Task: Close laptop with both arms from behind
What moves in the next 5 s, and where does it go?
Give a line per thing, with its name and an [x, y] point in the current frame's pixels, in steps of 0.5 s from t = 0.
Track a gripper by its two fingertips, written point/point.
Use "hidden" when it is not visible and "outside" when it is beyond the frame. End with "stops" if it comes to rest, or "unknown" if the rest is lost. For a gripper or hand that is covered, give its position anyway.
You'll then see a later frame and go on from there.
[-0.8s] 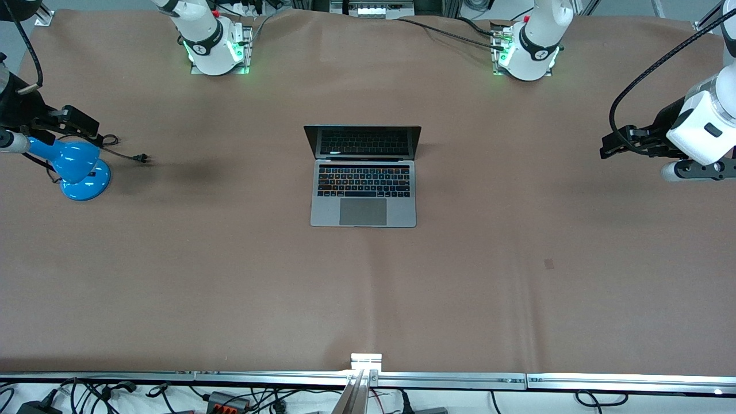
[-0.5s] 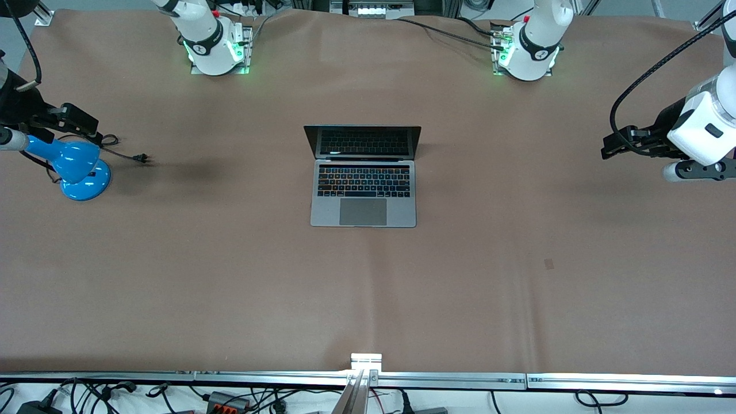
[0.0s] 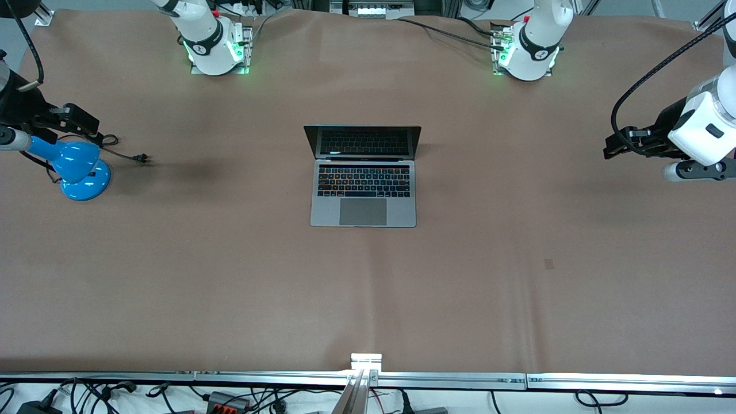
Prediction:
silver laptop: [363, 175] [363, 175] [363, 175] [363, 175] [363, 175] [363, 175] [363, 176] [363, 181] [363, 189] stops
robot's left gripper: [605, 155]/[645, 154] [615, 150]/[628, 149] [610, 137]/[610, 137] [515, 134]/[516, 134] [439, 125]/[439, 126] [416, 105]/[417, 105] [406, 122]/[406, 122] [402, 140]/[402, 140] [401, 159]/[401, 159] [403, 174]/[403, 174] [402, 187]/[402, 187]
robot's right gripper: [57, 141]/[100, 141] [81, 143]/[89, 143] [140, 129]/[141, 129] [261, 112]/[261, 112] [303, 94]/[303, 94] [314, 101]/[314, 101] [319, 117]/[319, 117] [320, 133]/[321, 133] [326, 152]/[327, 152] [320, 185]/[320, 185] [318, 205]/[318, 205]

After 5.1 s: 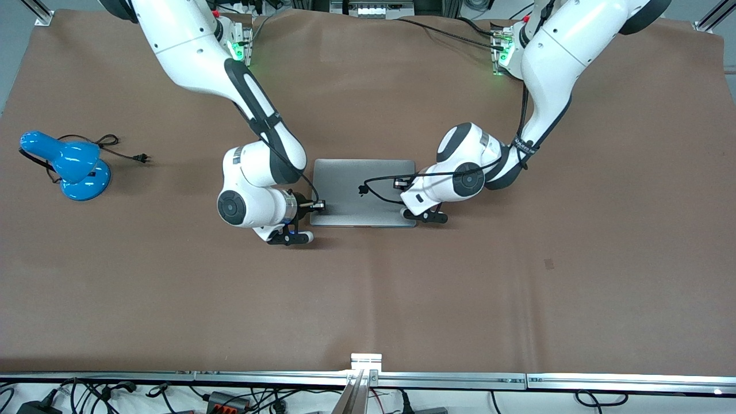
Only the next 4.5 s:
robot's left gripper: [402, 189]/[402, 189] [402, 194]/[402, 194] [415, 190]/[415, 190] [469, 176]/[469, 176] [561, 153]/[564, 154] [608, 149]/[641, 153] [607, 153]/[652, 152] stops
robot's right gripper: [319, 207]/[319, 207] [317, 210]/[318, 210] [310, 217]/[311, 217] [245, 213]/[246, 213] [177, 204]/[192, 204] [104, 215]/[146, 213] [52, 200]/[99, 199] [46, 180]/[92, 181] [58, 149]/[102, 149] [62, 150]/[105, 150]

